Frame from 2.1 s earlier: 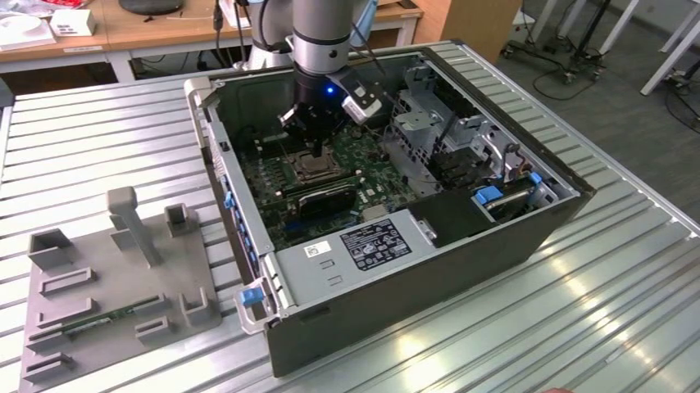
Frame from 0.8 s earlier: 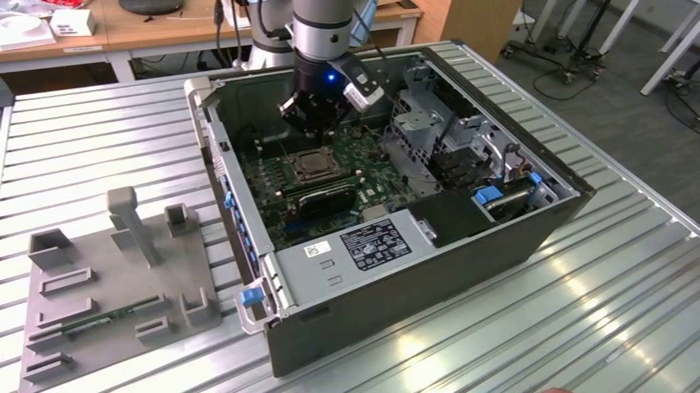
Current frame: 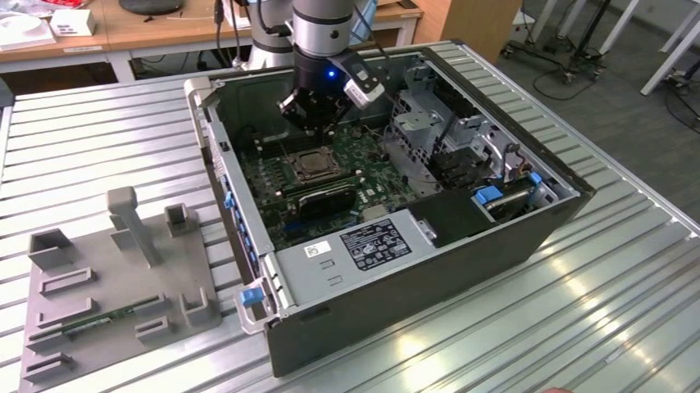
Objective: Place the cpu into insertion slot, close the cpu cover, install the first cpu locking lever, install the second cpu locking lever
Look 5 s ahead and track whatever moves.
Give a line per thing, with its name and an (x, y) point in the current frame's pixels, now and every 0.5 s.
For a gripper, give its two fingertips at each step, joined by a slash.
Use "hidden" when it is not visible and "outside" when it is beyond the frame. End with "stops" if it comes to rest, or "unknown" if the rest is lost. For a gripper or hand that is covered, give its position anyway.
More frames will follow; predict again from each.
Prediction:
gripper: (317, 143)/(316, 143) (313, 144)/(313, 144) (304, 146)/(304, 146) (297, 148)/(297, 148) (290, 150)/(290, 150) (280, 153)/(280, 153) (276, 154)/(275, 154) (275, 153)/(275, 153) (274, 151)/(274, 151) stops

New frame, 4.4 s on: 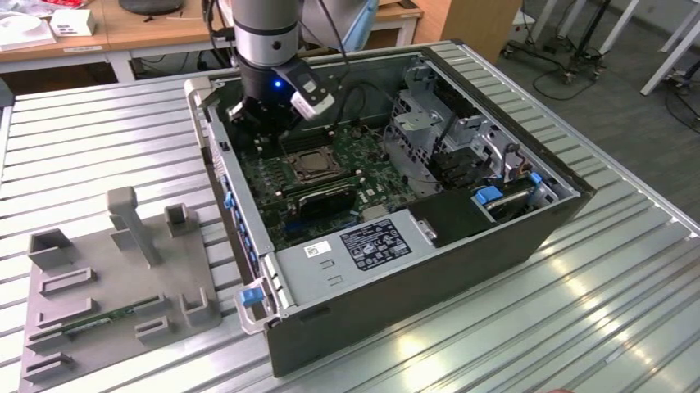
gripper: (273, 148)/(273, 148) (272, 146)/(272, 147) (272, 145)/(271, 145) (271, 143)/(271, 143) (269, 141)/(269, 141) (268, 140)/(268, 140) (268, 139)/(268, 139) (268, 137)/(268, 137) (273, 136)/(273, 136) (278, 135)/(278, 135) (282, 134)/(282, 134)

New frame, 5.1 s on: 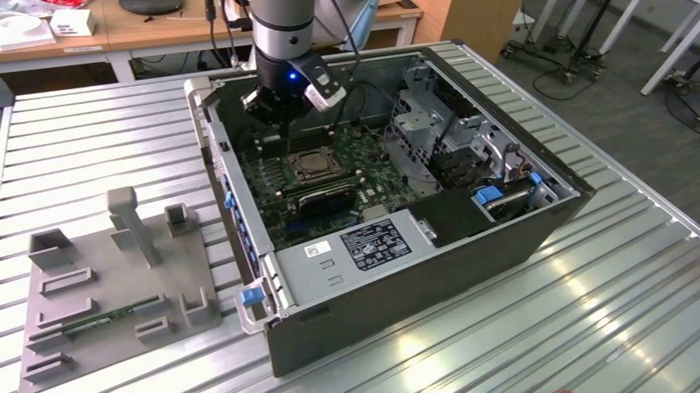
gripper: (283, 134)/(283, 134) (284, 134)/(284, 134) (285, 134)/(284, 134) (288, 133)/(288, 134) (293, 133)/(292, 133) (296, 133)/(296, 133) stops

